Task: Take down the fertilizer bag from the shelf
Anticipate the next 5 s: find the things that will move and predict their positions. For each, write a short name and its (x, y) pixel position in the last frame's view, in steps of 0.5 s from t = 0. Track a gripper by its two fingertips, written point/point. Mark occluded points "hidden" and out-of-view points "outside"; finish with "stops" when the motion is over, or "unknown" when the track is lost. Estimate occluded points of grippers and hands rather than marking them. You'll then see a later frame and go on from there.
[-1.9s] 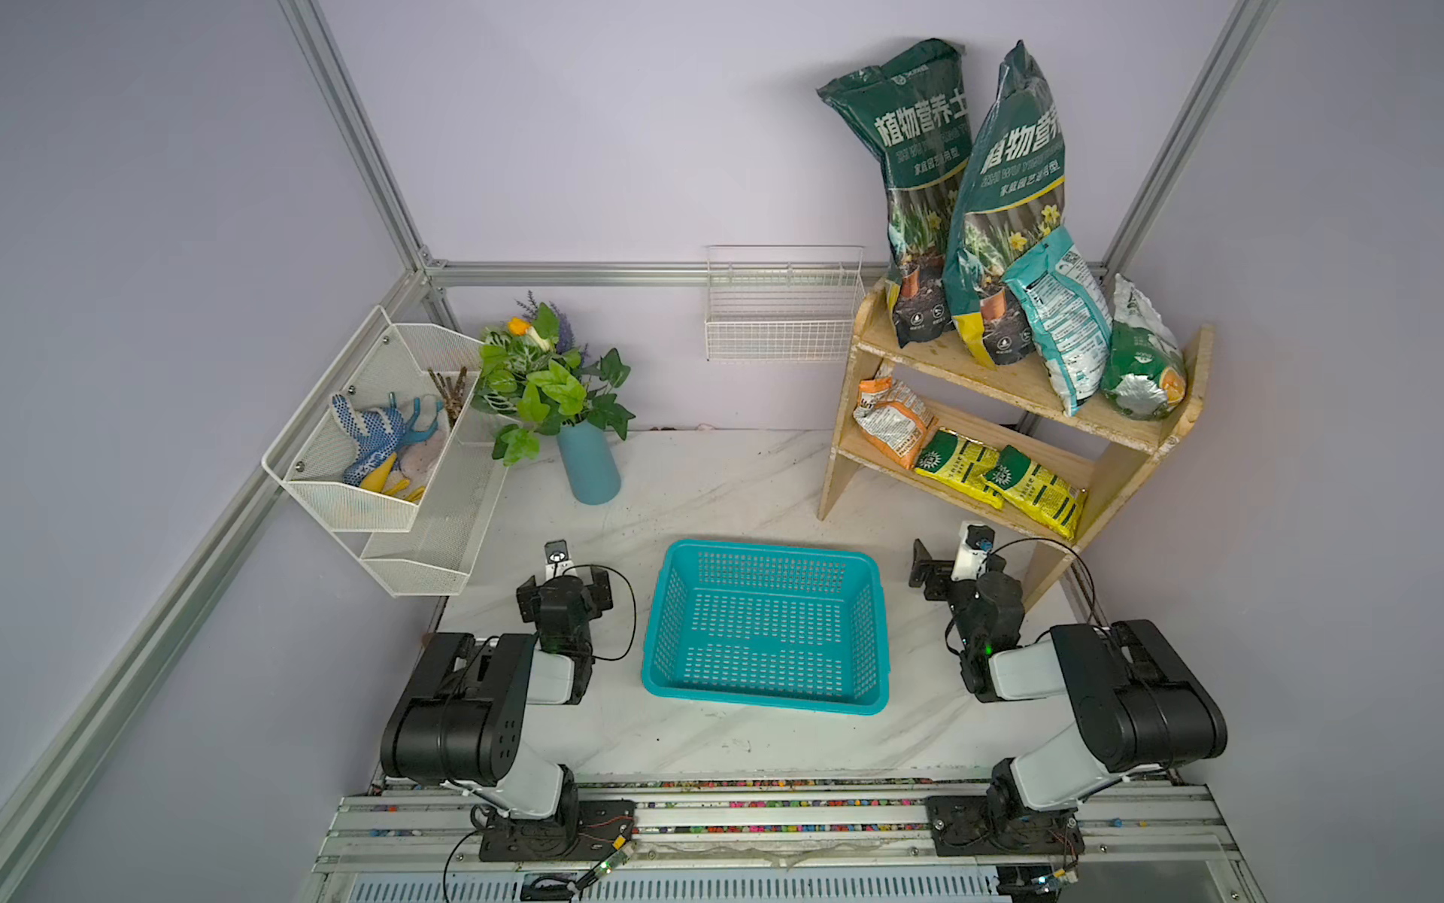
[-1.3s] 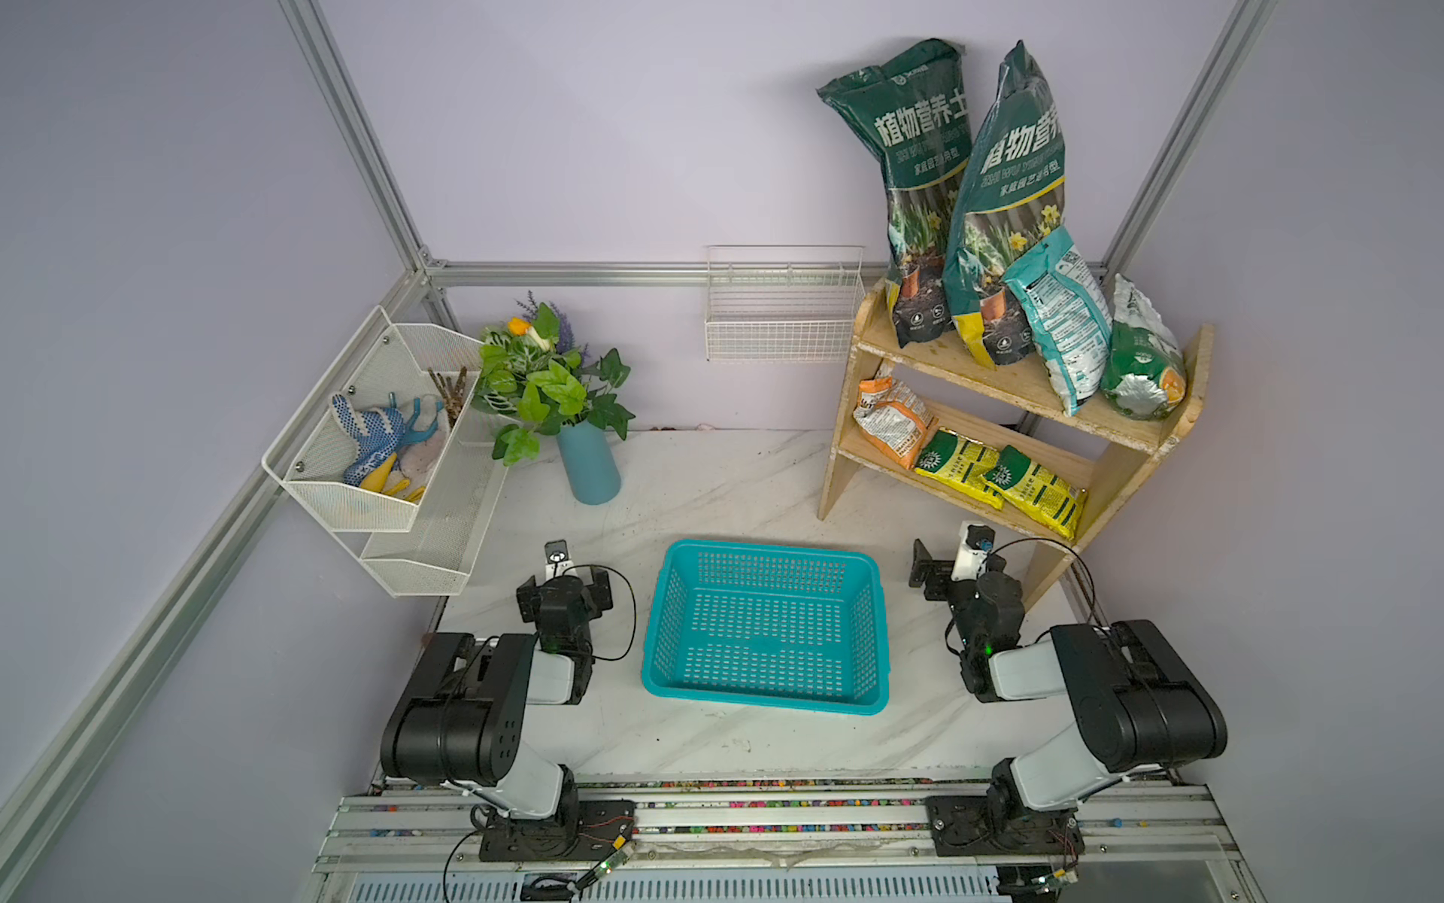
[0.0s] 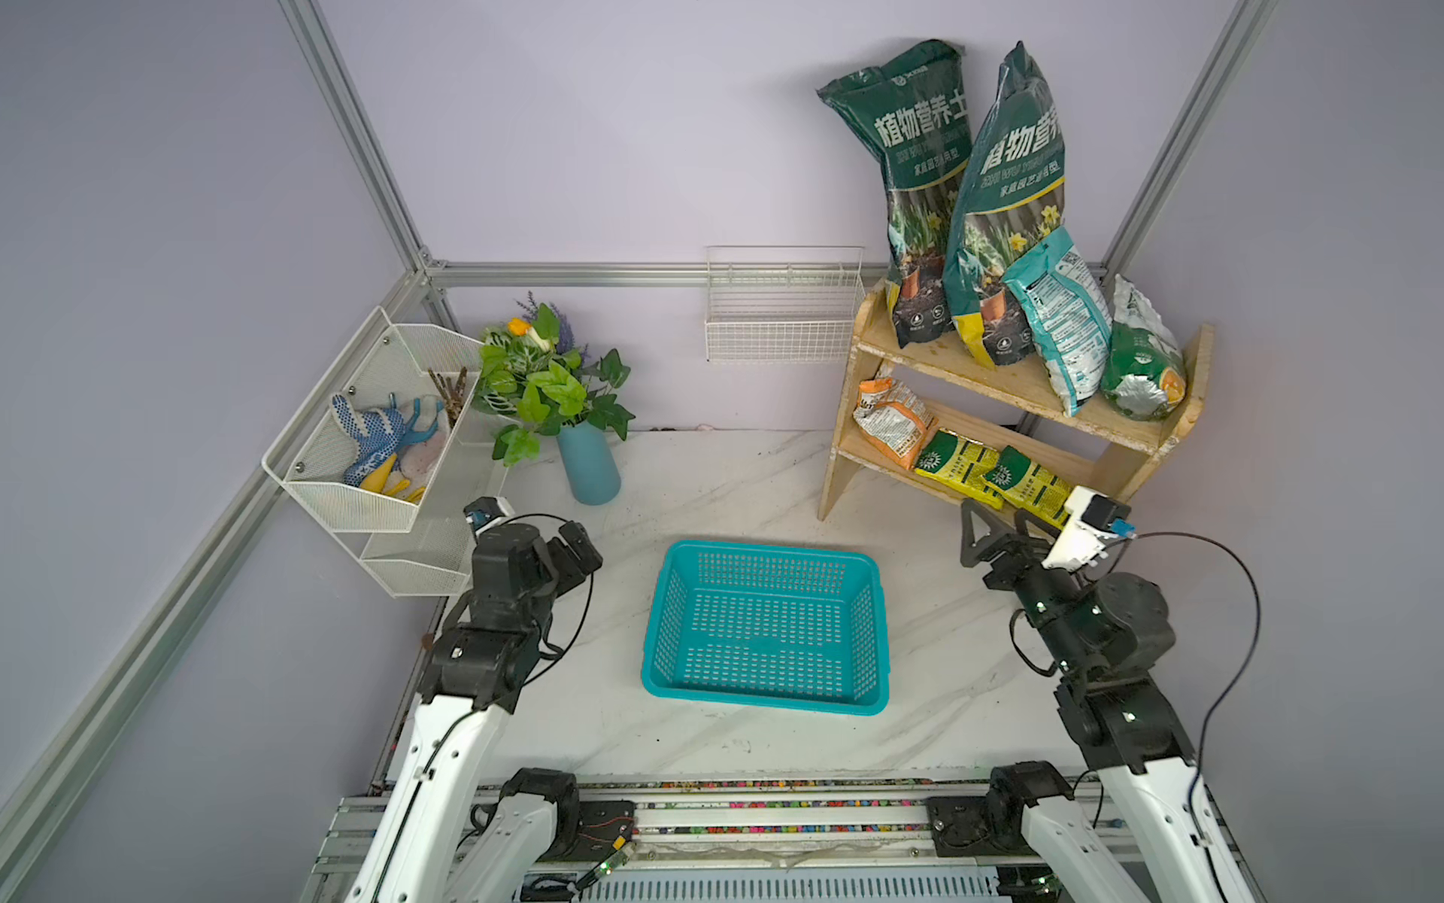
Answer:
small green and white fertilizer bag: (1142, 354) (1142, 354) (1142, 354) (1142, 354) (1142, 354) (1144, 352) (1146, 350) (1148, 348) (1134, 347) (1060, 385) (962, 436)
robot's left gripper: (525, 561)/(582, 527) (537, 559)/(591, 527) (538, 566)/(590, 535) (545, 566)/(596, 533) (553, 566)/(603, 533) (553, 566)/(603, 533) (554, 566)/(605, 533) (583, 552)/(629, 524) (609, 542)/(650, 520) (632, 535)/(666, 525) (659, 535)/(680, 527)
robot's right gripper: (965, 503)/(1014, 511) (1072, 493)/(1133, 492) (1095, 364)/(1180, 394) (1119, 346)/(1211, 378) (1100, 350)/(1181, 377) (1111, 356)/(1175, 378) (1133, 365)/(1144, 369) (1152, 365)/(1163, 370) (1131, 370)/(1141, 374) (1098, 412)/(1105, 412) (1012, 454)/(1017, 453)

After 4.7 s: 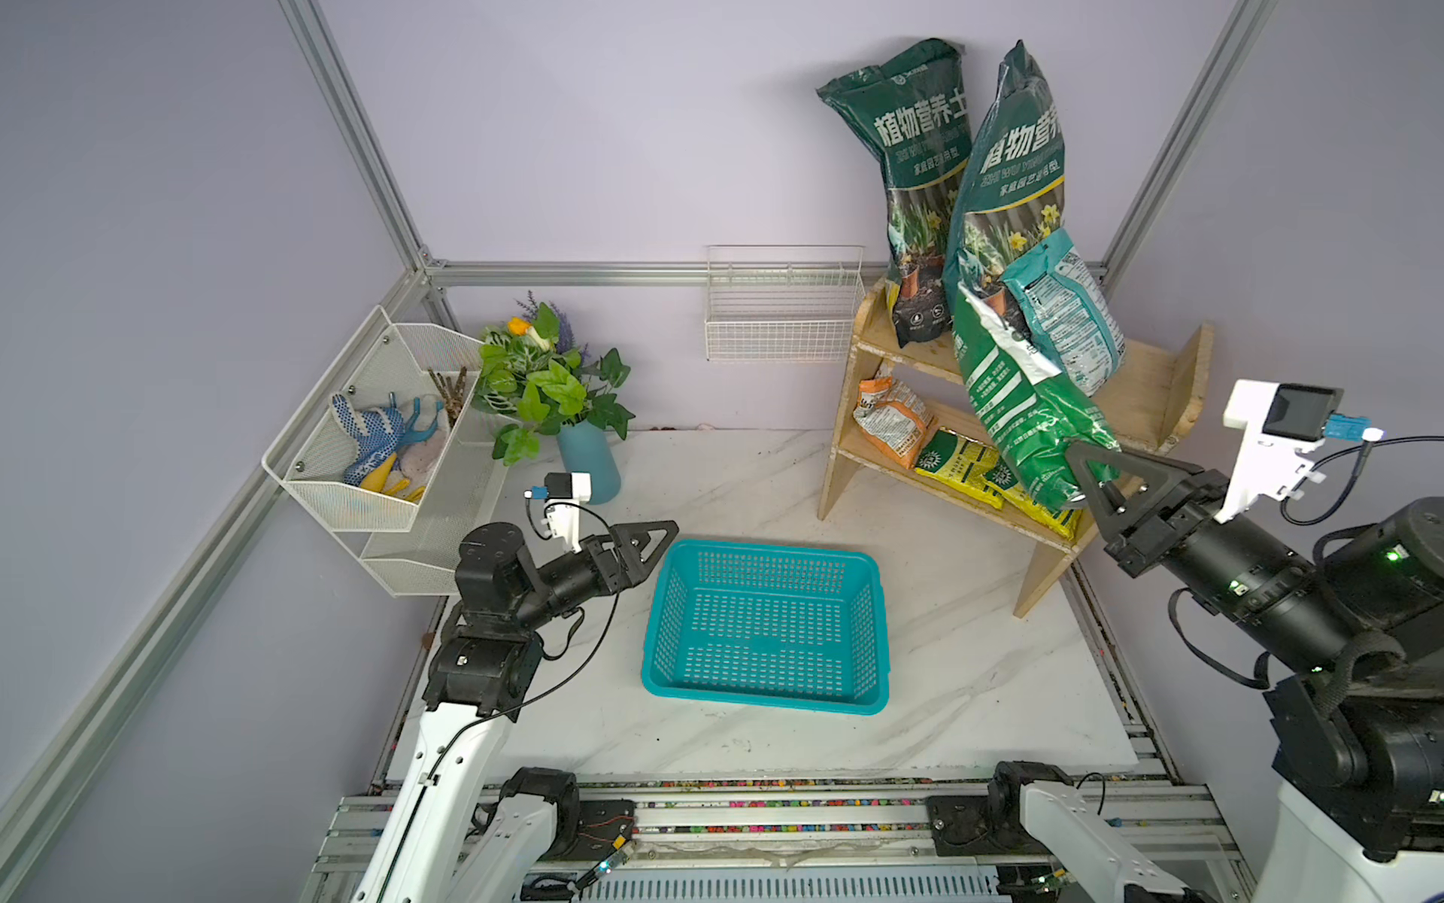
small green and white fertilizer bag: (1031, 406) (916, 456) (813, 504) (745, 534) (715, 544) (714, 546) (716, 551) (718, 558) (719, 565) (721, 557) (723, 543)
robot's left gripper: (649, 536)/(676, 528) (661, 534)/(680, 525) (666, 525)/(681, 512) (673, 530)/(688, 505) (671, 524)/(680, 507) (678, 520)/(679, 519) (672, 515)/(673, 513) (716, 542)/(718, 541) (718, 528)/(720, 526) (725, 516)/(726, 515) (720, 505)/(722, 505)
robot's right gripper: (1072, 442)/(1079, 440) (948, 473)/(954, 472) (836, 530)/(842, 526) (753, 550)/(759, 544) (733, 568)/(739, 562) (734, 582)/(739, 576) (796, 573)/(829, 548) (863, 596)/(913, 578) (908, 577)/(969, 574) (900, 565)/(956, 565) (899, 566)/(955, 566)

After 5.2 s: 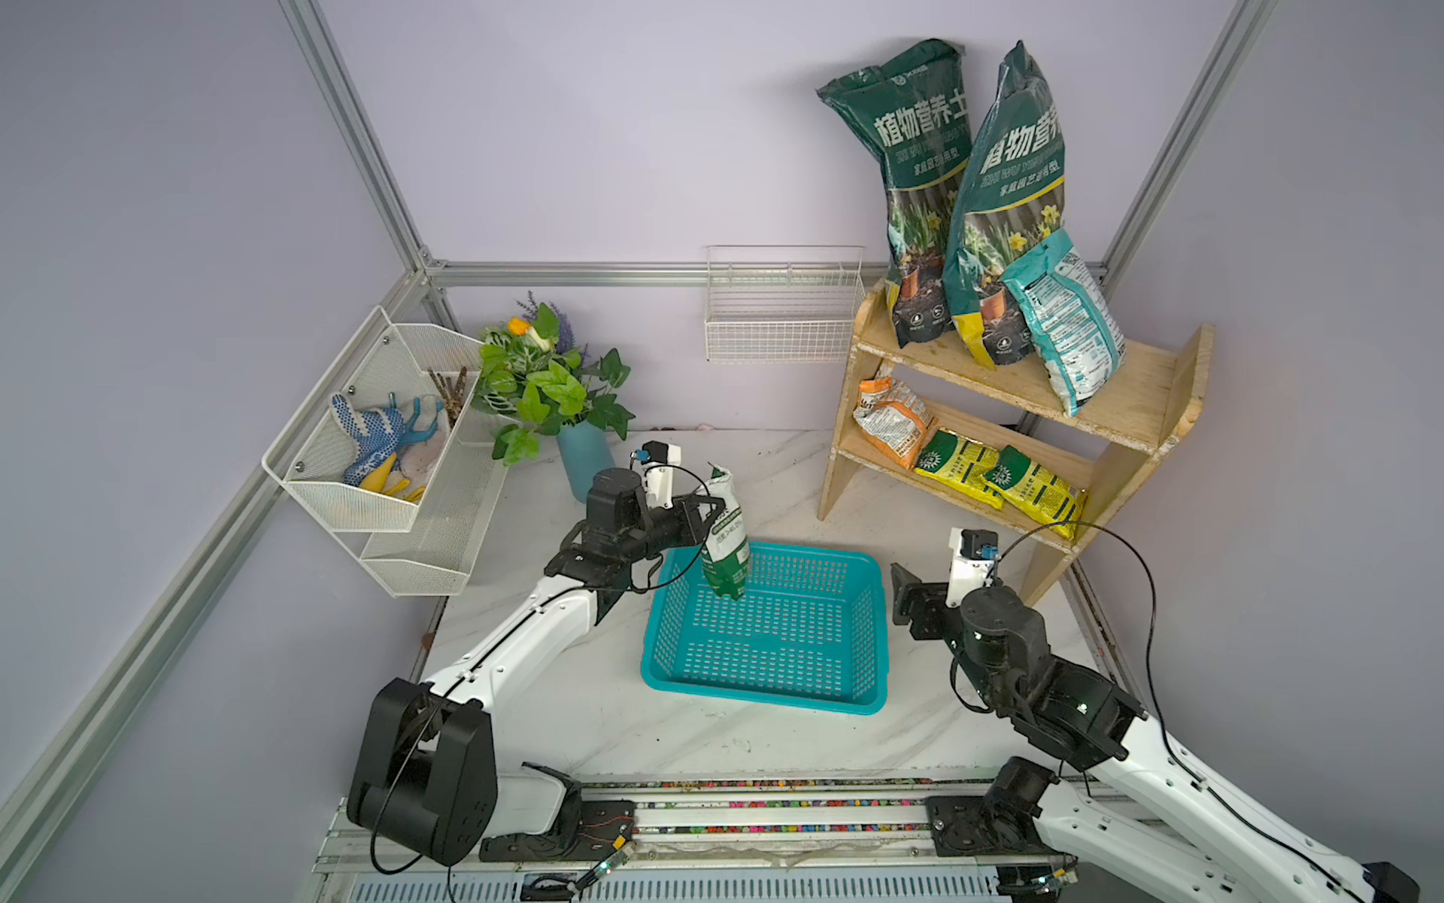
small green and white fertilizer bag: (724, 537) (702, 549) stops
light blue fertilizer bag: (1065, 318) (1065, 318) (1065, 318) (1065, 318) (1065, 318) (1065, 318) (1065, 318) (1065, 317) (1066, 319) (1062, 342) (1036, 372)
robot's left gripper: (722, 502)/(724, 502) (691, 516)/(692, 515) (680, 511)/(691, 505) (625, 524)/(656, 496) (563, 567)/(604, 530) (563, 571)/(605, 534) (564, 571)/(606, 535) (567, 573)/(609, 537) (575, 572)/(616, 536) (618, 550)/(649, 524) (662, 521)/(680, 515)
robot's right gripper: (896, 567)/(951, 567) (895, 568)/(949, 567) (894, 568)/(949, 567) (896, 568)/(950, 566) (981, 448)/(1044, 461) (980, 366)/(1071, 372) (1035, 353)/(1121, 361) (1041, 358)/(1106, 365) (1066, 353)/(1095, 357) (1099, 381)/(1133, 389) (1058, 441)/(1094, 444)

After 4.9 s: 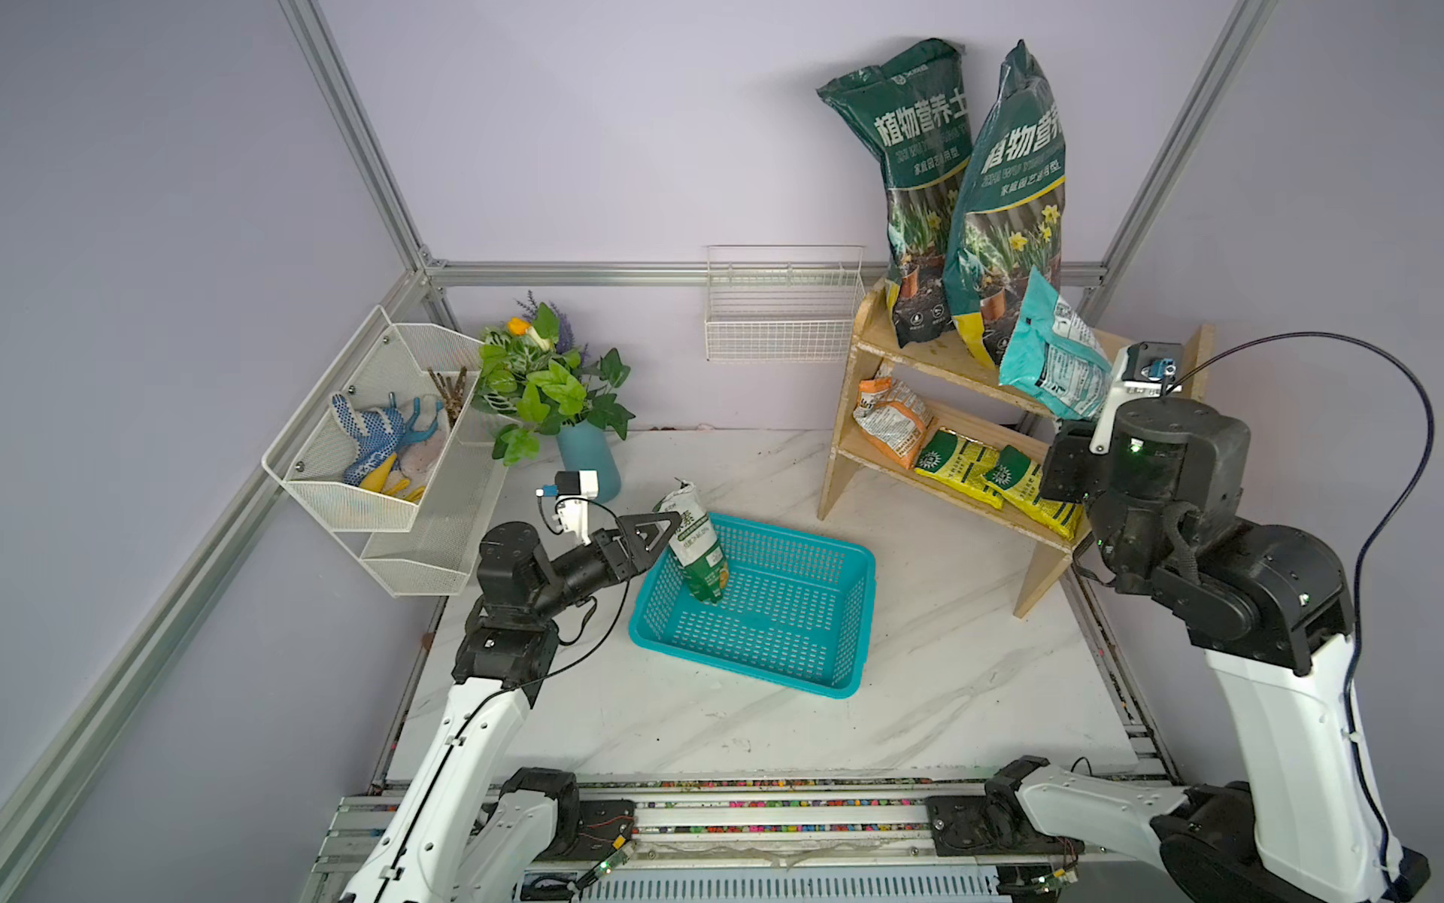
light blue fertilizer bag: (1058, 361) (948, 418) (790, 445) (761, 467) (737, 488) (733, 503) (729, 517) (726, 523) (726, 494) (742, 509) (751, 520)
robot's left gripper: (657, 530)/(680, 518) (673, 501)/(680, 509) (679, 498)/(683, 507) (692, 512)/(703, 504) (706, 530)/(721, 518) (699, 540)/(720, 524) (694, 533)/(706, 524) (713, 528)/(714, 528) (741, 480)/(742, 479) (759, 489)/(760, 489) (757, 492)/(758, 491)
robot's right gripper: (1069, 423)/(1105, 427) (970, 472)/(1002, 470) (826, 491)/(852, 486) (788, 518)/(813, 512) (768, 530)/(792, 523) (756, 544)/(779, 535) (744, 559)/(765, 550) (754, 564)/(775, 556) (772, 549)/(817, 539) (808, 545)/(859, 537) (826, 534)/(879, 531)

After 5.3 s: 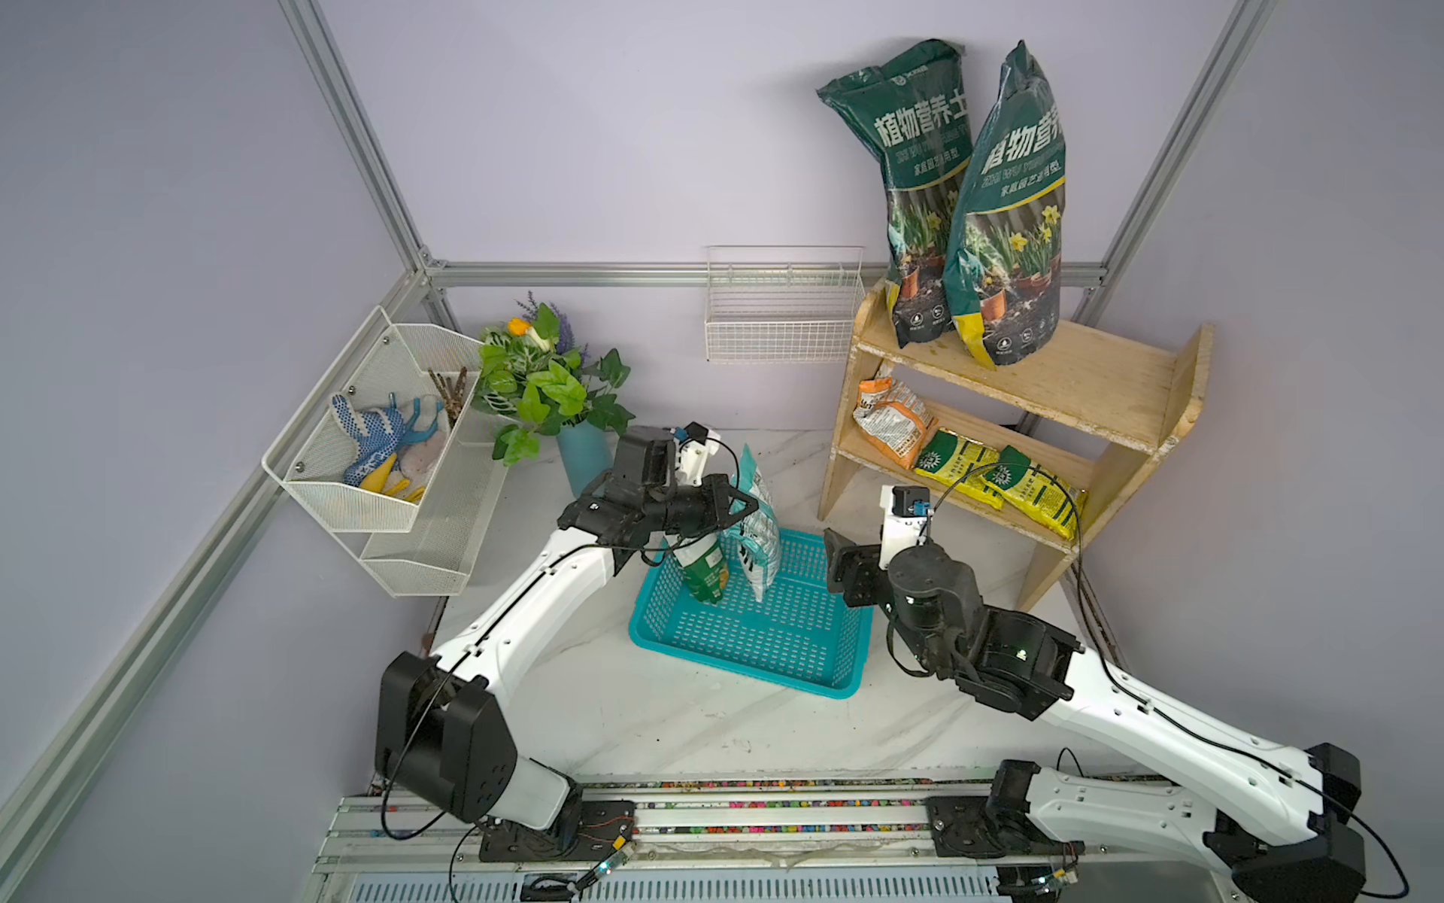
light blue fertilizer bag: (756, 526) (758, 527) (757, 526) (742, 535) (730, 556) (736, 571) (726, 562) (716, 568) stops
robot's left gripper: (756, 504)/(757, 503) (760, 510)/(761, 509) (755, 523)/(757, 523) (733, 526)/(735, 526) (732, 532)/(734, 532) (739, 546)/(740, 546) (714, 535)/(718, 535) (672, 521)/(706, 523) (594, 502)/(653, 483) (552, 567)/(605, 531) (560, 567)/(610, 530)
robot's right gripper: (828, 533)/(880, 529) (825, 533)/(877, 530) (826, 532)/(878, 529) (826, 532)/(878, 529) (823, 534)/(875, 531) (823, 534)/(875, 531) (823, 534)/(875, 531) (820, 535)/(873, 532) (839, 524)/(896, 521) (965, 325)/(1050, 346) (939, 292)/(1035, 301)

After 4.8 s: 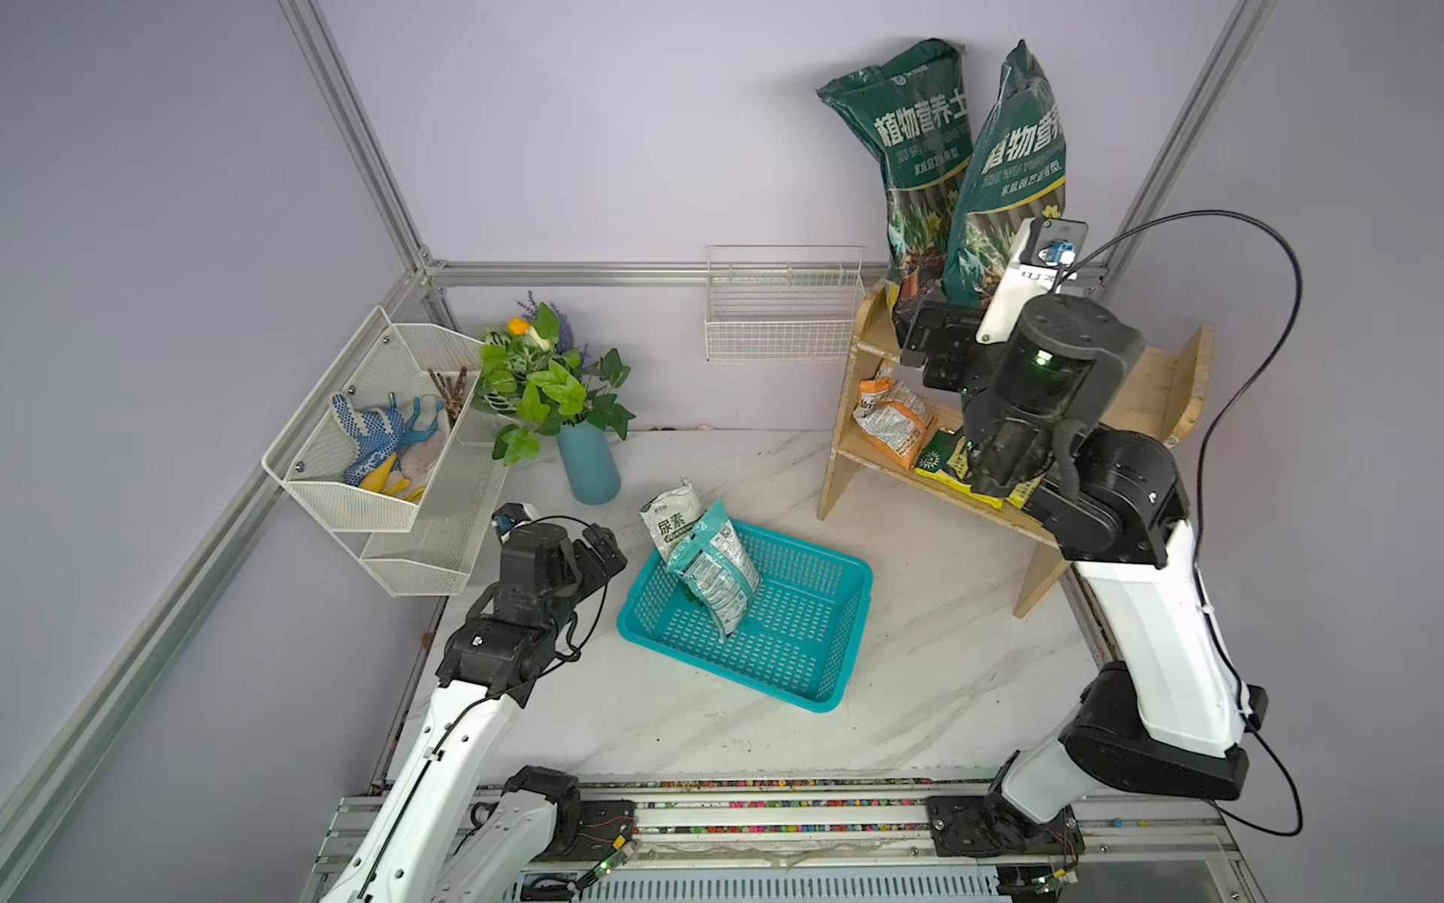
large dark green soil bag: (1006, 214) (1006, 214) (1010, 211) (1024, 215) (1056, 224) (994, 284) (894, 358) (801, 443) (755, 510) (759, 520) (759, 531)
robot's right gripper: (932, 294)/(1034, 308) (945, 291)/(1034, 298) (949, 290)/(1032, 293) (999, 282)/(1008, 283) (1028, 304)/(1040, 306) (987, 367)/(1002, 366) (888, 453)/(902, 452) (808, 502)/(820, 500) (766, 562)/(775, 559) (763, 565)/(772, 563) (760, 581)/(769, 579)

